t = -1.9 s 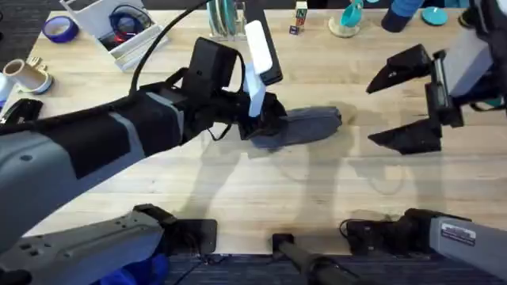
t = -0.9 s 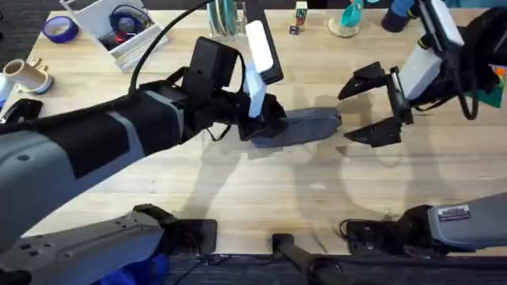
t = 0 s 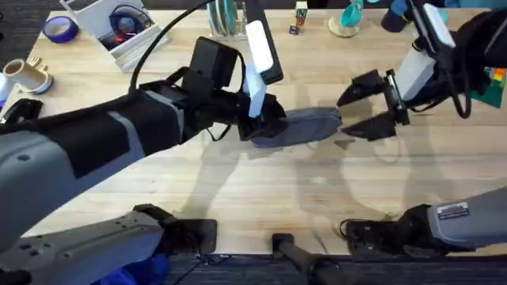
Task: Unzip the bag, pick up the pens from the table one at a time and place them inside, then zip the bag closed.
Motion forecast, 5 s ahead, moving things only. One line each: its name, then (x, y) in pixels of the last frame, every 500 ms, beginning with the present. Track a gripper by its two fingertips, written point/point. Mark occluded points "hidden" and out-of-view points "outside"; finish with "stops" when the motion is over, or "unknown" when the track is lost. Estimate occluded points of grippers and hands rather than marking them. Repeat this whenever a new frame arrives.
robot's right gripper: (343, 128)/(339, 105) (341, 115)/(341, 115) (344, 132)/(338, 99) (344, 132)/(338, 99) (344, 132)/(338, 99) (344, 132)/(338, 99) (339, 134)/(332, 101) (338, 131)/(332, 98) (337, 123)/(334, 106) (335, 116)/(335, 116) (339, 116)/(339, 116)

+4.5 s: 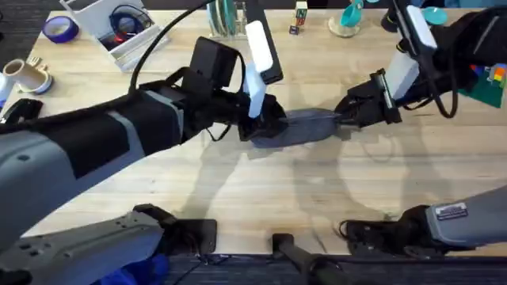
grey zippered pencil bag: (295, 127) (297, 128) (299, 129) (300, 130) (302, 130) stops
robot's right gripper: (335, 116)/(335, 116) (339, 116)/(339, 116) (342, 116)/(342, 116) (344, 120)/(344, 119) (345, 121)/(345, 120) (348, 122)/(348, 122) (352, 122)/(352, 122) (362, 126)/(362, 126) (373, 144)/(372, 120) (369, 144)/(367, 116) (366, 143)/(359, 109)

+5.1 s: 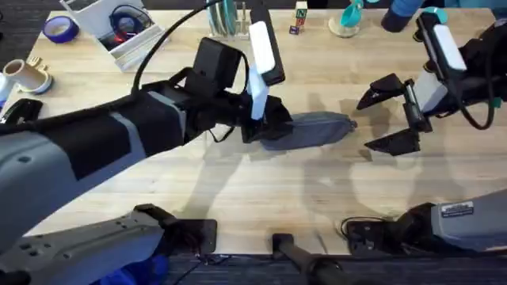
robot's right gripper: (366, 143)/(358, 109) (361, 138)/(355, 103) (359, 140)/(353, 106) (359, 141)/(353, 108) (356, 144)/(347, 112) (352, 146)/(343, 115) (354, 147)/(345, 116) (355, 148)/(345, 117) (354, 147)/(344, 116) (349, 131)/(349, 131) (350, 132)/(350, 132)

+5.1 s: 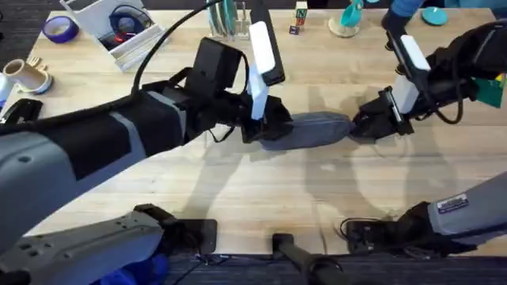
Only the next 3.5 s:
robot's left gripper: (292, 124)/(292, 124) (292, 124)/(292, 124) (292, 124)/(292, 124) (289, 124)/(291, 130) (280, 122)/(289, 155) (272, 115)/(288, 142) (260, 100)/(284, 126) (224, 96)/(258, 130)
robot's right gripper: (351, 132)/(350, 131) (351, 129)/(351, 129) (350, 129)/(350, 129) (352, 147)/(349, 127) (348, 142)/(349, 126) (339, 118)/(350, 119) (351, 120)/(372, 120) (362, 123)/(393, 117)

